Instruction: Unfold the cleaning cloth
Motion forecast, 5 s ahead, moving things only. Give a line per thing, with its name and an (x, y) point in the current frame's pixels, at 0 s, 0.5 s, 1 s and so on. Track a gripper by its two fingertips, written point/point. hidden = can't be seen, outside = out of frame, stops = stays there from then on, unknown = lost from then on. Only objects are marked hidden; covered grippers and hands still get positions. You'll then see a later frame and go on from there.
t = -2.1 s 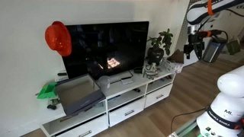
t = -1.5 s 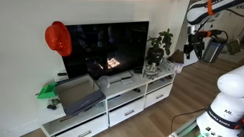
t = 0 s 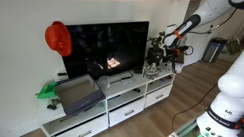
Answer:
gripper: (174, 62)/(166, 65) (165, 64)/(158, 67) (164, 65)/(157, 68) (163, 66)/(156, 68) (160, 67)/(153, 69) (158, 68)/(153, 69) (156, 68)/(153, 68) (155, 68)/(153, 68) (154, 68)/(154, 68) (155, 63)/(155, 63) (155, 55)/(155, 55)

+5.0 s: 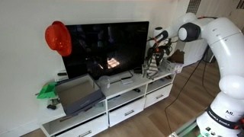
grey and white striped cloth: (151, 68) (152, 67) (155, 66) (158, 65) (157, 62) (155, 56) (155, 53) (157, 51) (159, 49) (156, 51) (152, 55)
gripper: (155, 55)/(155, 55) (157, 54)/(157, 54) (163, 50)/(163, 50) (163, 45)/(163, 45) (162, 39)/(162, 39) (162, 24)/(161, 24) (165, 20)/(165, 20) (169, 16)/(169, 16) (166, 16)/(166, 16) (157, 27)/(156, 27) (152, 34)/(152, 34)

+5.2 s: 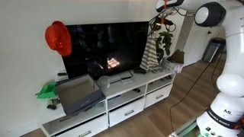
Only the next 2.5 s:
grey and white striped cloth: (150, 56) (148, 59) (144, 62) (140, 65) (139, 69) (138, 75)
gripper: (152, 34)/(152, 34) (144, 37)/(144, 37) (135, 44)/(135, 44) (132, 47)/(132, 47) (134, 46)/(131, 46) (143, 36)/(138, 37)

